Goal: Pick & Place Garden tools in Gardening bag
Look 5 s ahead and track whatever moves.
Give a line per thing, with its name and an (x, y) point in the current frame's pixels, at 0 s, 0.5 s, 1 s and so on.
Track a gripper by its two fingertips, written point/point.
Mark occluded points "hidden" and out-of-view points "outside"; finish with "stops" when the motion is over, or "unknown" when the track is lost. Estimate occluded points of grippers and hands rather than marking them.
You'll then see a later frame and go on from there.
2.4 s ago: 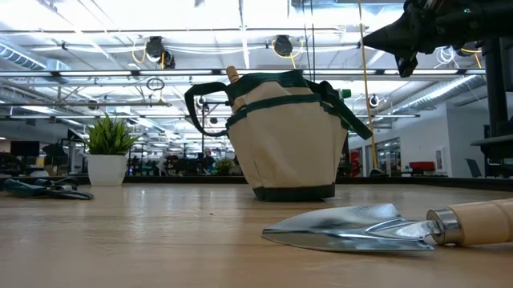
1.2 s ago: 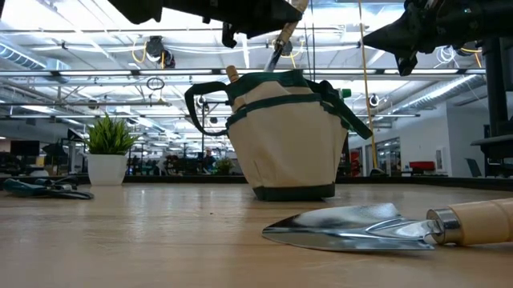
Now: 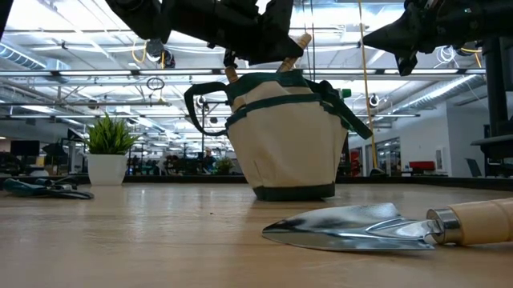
narrow wooden-handled trowel: (282, 72) (282, 72) (283, 80) (283, 86) hidden hidden hidden hidden hidden hidden hidden
robot's left gripper: (296, 54)/(301, 51) (295, 52)/(300, 50) (296, 65)/(301, 62) (293, 73)/(301, 70) (290, 69)/(305, 62) (278, 27)/(294, 17) (232, 12)/(248, 1) (181, 41)/(197, 8) outside outside outside

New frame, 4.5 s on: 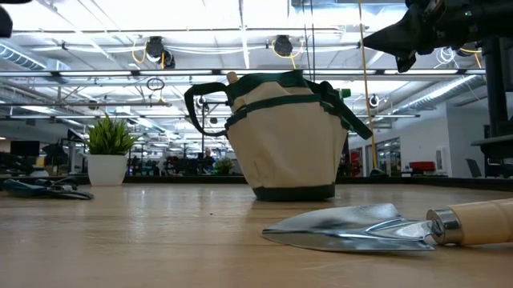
wooden-handled hand rake: hidden hidden hidden hidden hidden (100, 5) (212, 2) (243, 13) (275, 24) (287, 45) (284, 66)
robot's left gripper: outside outside outside outside outside (125, 8)/outside outside (258, 6)/outside (289, 22)/(293, 17) (282, 45)/(286, 41) (288, 61)/(292, 57)

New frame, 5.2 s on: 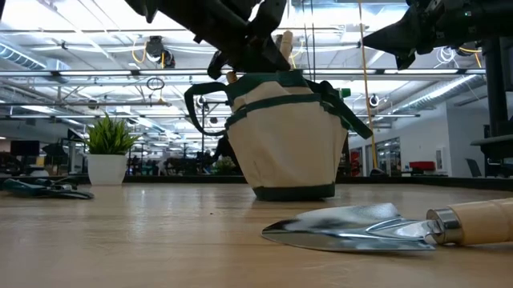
wooden-handled hand rake: (282, 72) (280, 79) (279, 84) (279, 89) (280, 94) hidden hidden hidden hidden hidden hidden
beige and green gardening bag: (285, 135) (285, 135) (283, 135) (279, 135) (274, 134) (280, 135) (284, 136) stops
robot's left gripper: (283, 70)/(288, 67) (282, 83)/(287, 80) (283, 79)/(288, 76) (283, 90)/(287, 88) (280, 100)/(284, 98) (277, 102)/(287, 98) (278, 54)/(288, 46) outside outside outside (154, 45)/(154, 45)

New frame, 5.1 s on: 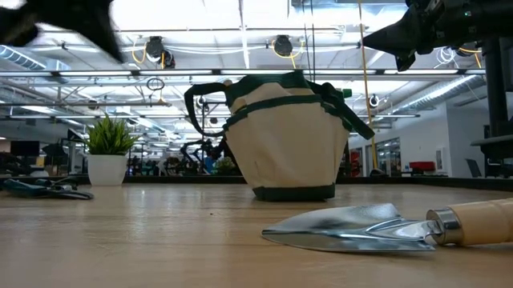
dark green pruning shears: (46, 189) (46, 189) (46, 189) (46, 189) (46, 189) (43, 189) (35, 191) (27, 192) (34, 187) (51, 177) (76, 136)
robot's left gripper: (129, 61)/(129, 61) outside outside outside/(11, 129) outside/(18, 169) outside/(24, 176) outside/(22, 201) (9, 201)/(29, 200) (29, 200)/(40, 199) (60, 180)/(68, 178) (94, 149)/(100, 147)

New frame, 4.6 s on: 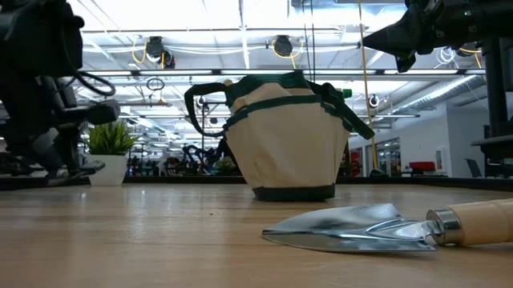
dark green pruning shears: (54, 175) (82, 126) (124, 34) hidden hidden hidden (246, 3) (254, 16) (271, 46) (269, 58) (270, 62)
robot's left gripper: (62, 177)/(70, 175) (105, 138)/(110, 135) (163, 56)/(165, 49) outside outside outside outside (243, 5)/(249, 2) (262, 32)/(267, 30) (260, 46)/(266, 44) (262, 48)/(268, 47)

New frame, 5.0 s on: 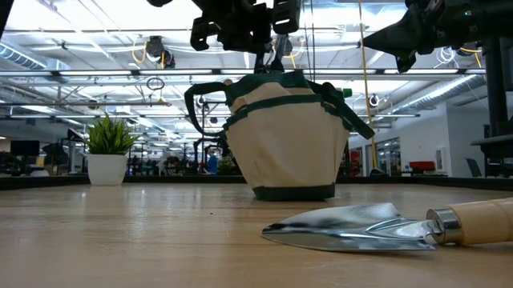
dark green pruning shears: (270, 62) (277, 72) (284, 82) (289, 88) hidden hidden hidden hidden hidden hidden hidden
robot's left gripper: (262, 48)/(268, 47) (279, 53)/(283, 52) (289, 63)/(294, 63) (294, 79)/(299, 79) (298, 88)/(302, 87) (295, 89)/(303, 88) (293, 51)/(306, 46) (257, 7)/outside (236, 22)/(248, 5) (189, 22)/(196, 1) (142, 6)/outside
robot's right gripper: (363, 51)/(363, 51) (363, 51)/(363, 51) (363, 51)/(363, 51) (363, 51)/(363, 51) (363, 51)/(363, 51) (363, 51)/(363, 51) (363, 51)/(363, 51) (375, 32)/(375, 32) outside outside outside

